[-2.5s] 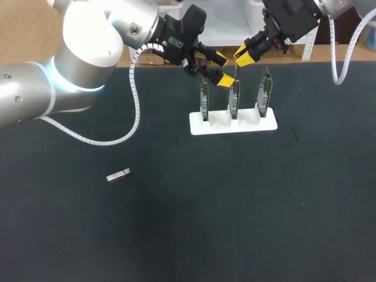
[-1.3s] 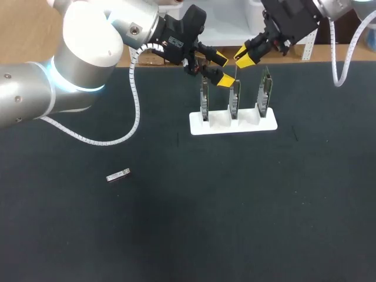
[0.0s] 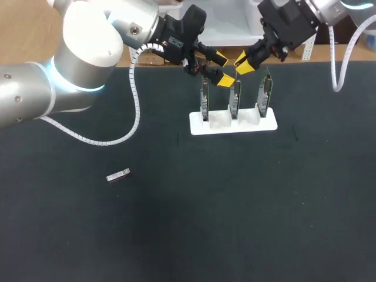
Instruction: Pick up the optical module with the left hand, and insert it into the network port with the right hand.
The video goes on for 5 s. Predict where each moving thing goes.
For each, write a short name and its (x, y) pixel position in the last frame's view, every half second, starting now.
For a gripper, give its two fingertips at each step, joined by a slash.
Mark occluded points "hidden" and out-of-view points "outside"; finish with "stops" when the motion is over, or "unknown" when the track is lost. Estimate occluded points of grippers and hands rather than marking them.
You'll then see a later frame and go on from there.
silver optical module: (237, 69) (237, 73) (237, 73) (237, 73) (237, 73) (237, 73) (237, 73) (237, 75) (236, 77) stops
robot's right gripper: (238, 70)/(237, 67) (239, 73)/(238, 68) (245, 74)/(241, 55) (252, 74)/(248, 54) (251, 65)/(251, 62) (245, 61)/(245, 61) (236, 61)/(236, 61) (234, 64)/(234, 64) (234, 69)/(233, 69) stops

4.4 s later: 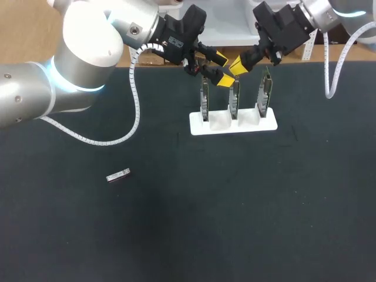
robot's right gripper: (232, 71)/(232, 71) (233, 72)/(233, 72) (233, 73)/(233, 72) (232, 70)/(232, 70) (243, 55)/(243, 55) (273, 52)/(273, 52) (287, 59)/(287, 59) (291, 65)/(291, 65) (289, 64)/(288, 64) (288, 62)/(288, 62) (287, 61)/(287, 61)

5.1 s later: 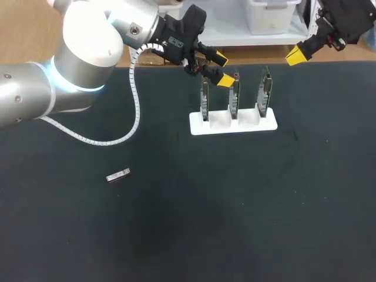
robot's left gripper: (225, 63)/(231, 82) (225, 63)/(231, 82) (225, 63)/(231, 82) (225, 63)/(231, 82) (219, 50)/(226, 70) (194, 50)/(205, 72) (159, 75)/(174, 98) (130, 110)/(145, 130) (117, 139)/(133, 159) (114, 142)/(131, 162) (114, 143)/(130, 163)
robot's right gripper: (288, 62)/(288, 61) (288, 66)/(288, 66) (289, 71)/(286, 62) (291, 76)/(285, 58) stops

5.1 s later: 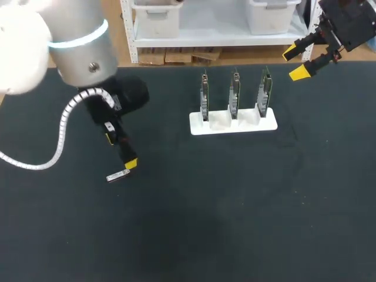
robot's left gripper: (115, 142)/(130, 165) (113, 156)/(123, 183) (95, 166)/(106, 191) (98, 165)/(108, 192) (101, 164)/(111, 191) (106, 163)/(116, 189) (106, 168)/(117, 193) (104, 166)/(115, 191) (105, 165)/(117, 189) (107, 166)/(118, 191) (107, 167)/(116, 187)

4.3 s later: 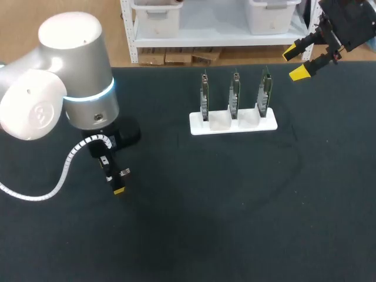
silver optical module: (118, 175) (117, 174) (117, 172) (117, 168) (115, 153) (116, 136) (137, 107) (146, 90) (163, 71) (187, 50) (198, 39)
robot's left gripper: (106, 166)/(118, 190) (106, 166)/(118, 190) (108, 172)/(112, 181) (110, 174)/(112, 177) (108, 154)/(110, 157) (104, 147)/(106, 150) (131, 111)/(132, 115) (141, 88)/(143, 92) (149, 70)/(150, 75) (188, 45)/(188, 50) (195, 41)/(194, 46)

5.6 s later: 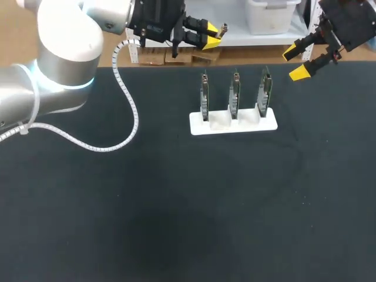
silver optical module: (220, 35) (227, 34) (233, 30) (242, 29) (251, 33) (262, 30) (278, 37) (281, 41) (279, 45) (277, 49) (276, 50)
robot's left gripper: (218, 37)/(218, 41) (226, 37)/(226, 41) (233, 34)/(233, 38) (242, 34)/(242, 38) (249, 37)/(249, 41) (261, 34)/(261, 38) (279, 41)/(280, 45) (281, 50)/(282, 54) (278, 57)/(279, 61) stops

